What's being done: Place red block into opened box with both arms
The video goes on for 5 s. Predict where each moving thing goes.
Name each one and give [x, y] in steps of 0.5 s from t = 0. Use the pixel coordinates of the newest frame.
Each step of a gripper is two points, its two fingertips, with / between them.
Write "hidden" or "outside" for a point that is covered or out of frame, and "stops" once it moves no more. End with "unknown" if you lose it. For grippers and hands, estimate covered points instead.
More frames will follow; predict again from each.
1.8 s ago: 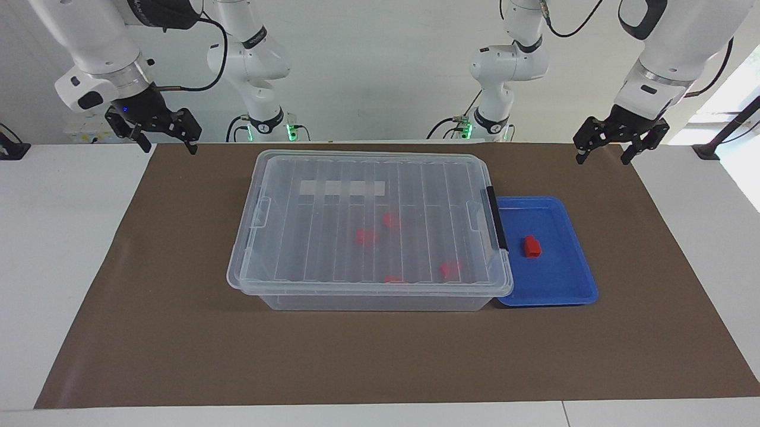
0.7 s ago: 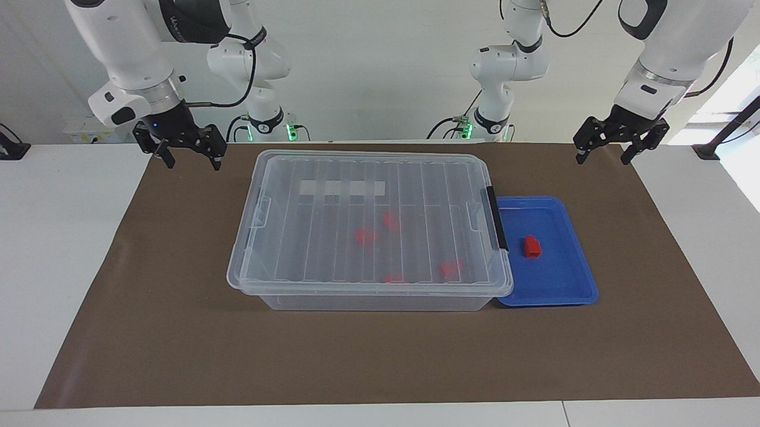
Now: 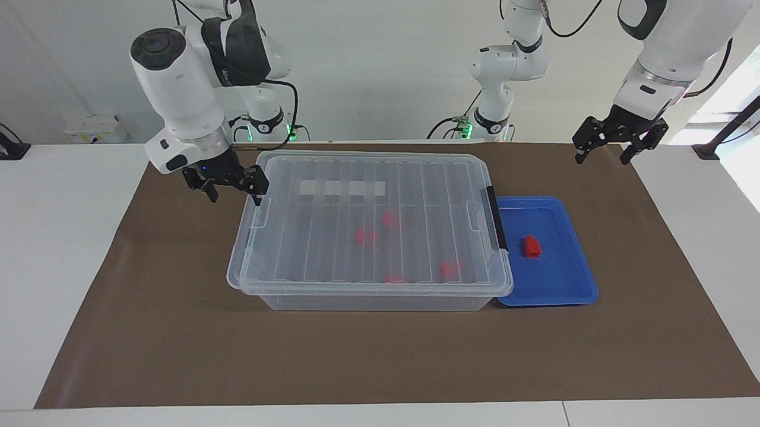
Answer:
clear plastic lid: [370, 222] [370, 222] [370, 222] [370, 222] [370, 222] [361, 221] [350, 221] [338, 220] [329, 219] [316, 219] [300, 218]
red block: [532, 246] [532, 246] [532, 246] [532, 246] [532, 246] [532, 247] [534, 248] [553, 238] [576, 221] [602, 190] [606, 171]
robot's left gripper: [583, 160]/[625, 159] [578, 173]/[619, 172] [556, 213]/[592, 213] [528, 247]/[561, 248] [520, 252]/[551, 253] [523, 255]/[542, 255] [526, 255]/[537, 255] [540, 248]/[552, 248] [573, 222]/[587, 221] [591, 195]/[606, 194] [597, 174]/[613, 172]
robot's right gripper: [216, 198]/[257, 201] [227, 211]/[265, 214] [230, 212]/[267, 215] [222, 210]/[259, 211] [215, 210]/[252, 210] [206, 210]/[244, 209] [195, 211]/[233, 209] [185, 211]/[223, 208] [172, 213]/[210, 208] [162, 213]/[201, 207] [148, 212]/[187, 205]

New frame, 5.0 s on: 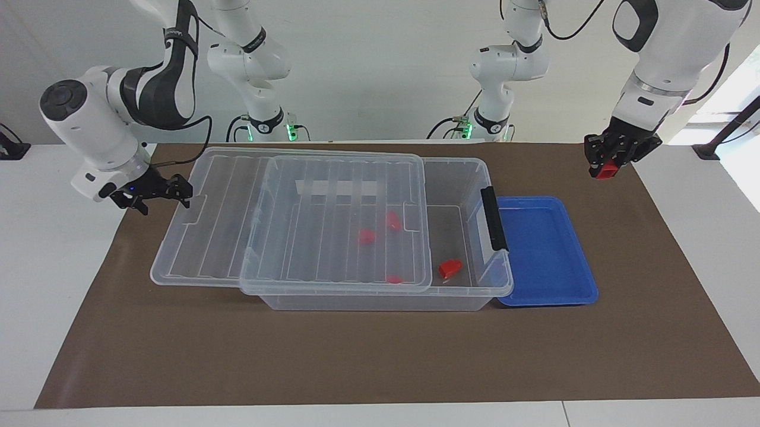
clear plastic lid: [299, 218] [294, 218] [281, 217] [273, 216] stops
red block: [607, 170] [599, 171] [577, 172] [493, 187] [453, 209] [433, 221] [427, 226] stops
robot's left gripper: [597, 173]/[613, 172] [587, 174]/[602, 174] [570, 174]/[585, 174] [486, 192]/[501, 192] [438, 217]/[451, 217] [425, 230]/[436, 230] [418, 236]/[429, 236] [420, 234]/[431, 234] [416, 233]/[440, 232] [435, 213]/[468, 210] [492, 190]/[528, 187]
robot's right gripper: [147, 211]/[186, 205] [138, 212]/[178, 205] [129, 211]/[169, 202] [123, 210]/[162, 201] [122, 210]/[161, 200] [121, 211]/[161, 201] [121, 212]/[160, 202] [120, 214]/[159, 202] [119, 215]/[159, 202] [119, 215]/[159, 202] [110, 205]/[152, 192]

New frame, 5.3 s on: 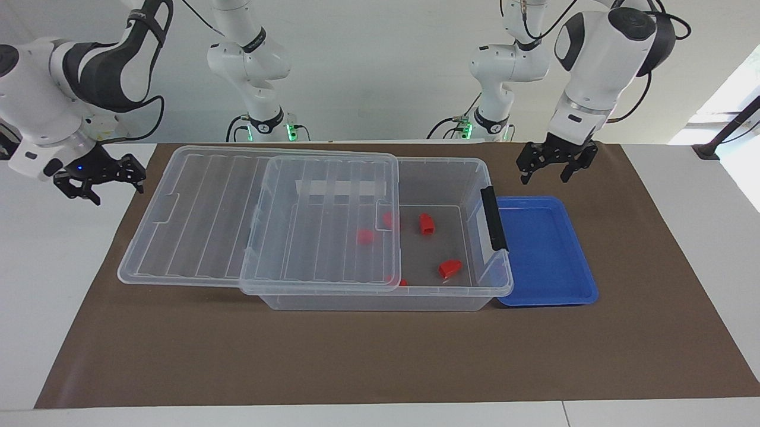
clear plastic lid: [270, 217] [270, 217] [270, 217] [270, 217] [279, 218] [294, 219] [310, 220] [328, 221] [349, 221] [355, 221] [361, 221]
robot's left gripper: [529, 181]/[566, 179] [567, 160]/[604, 159] [567, 152]/[605, 152] [571, 157]/[610, 157] [565, 156]/[605, 157] [569, 156]/[610, 157] stops
robot's right gripper: [98, 201]/[139, 190] [105, 201]/[112, 199] [120, 206]/[120, 206] [137, 211]/[137, 211] [148, 214]/[149, 214] [166, 217]/[166, 217] [182, 220]/[183, 220] [199, 223]/[200, 223] [221, 223]/[222, 223] [228, 224]/[228, 224] [231, 223]/[231, 223]

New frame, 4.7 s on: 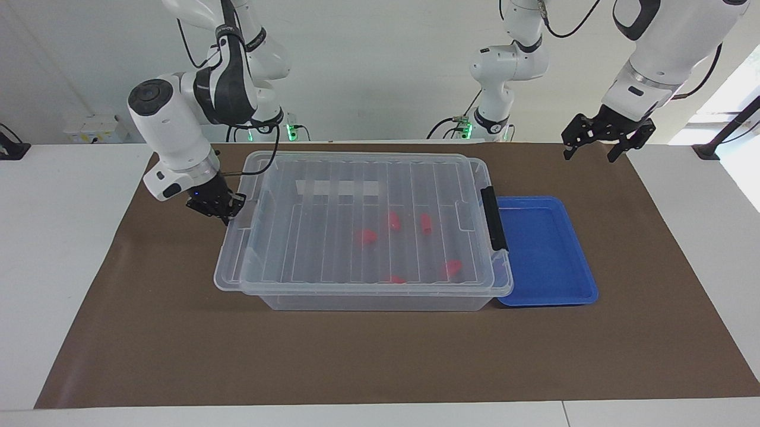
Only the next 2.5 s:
robot's right gripper: [230, 223]/[230, 223] [236, 223]/[236, 223] [242, 223]/[243, 223] [237, 216]/[244, 216] [202, 191]/[239, 192] [179, 160]/[219, 163]

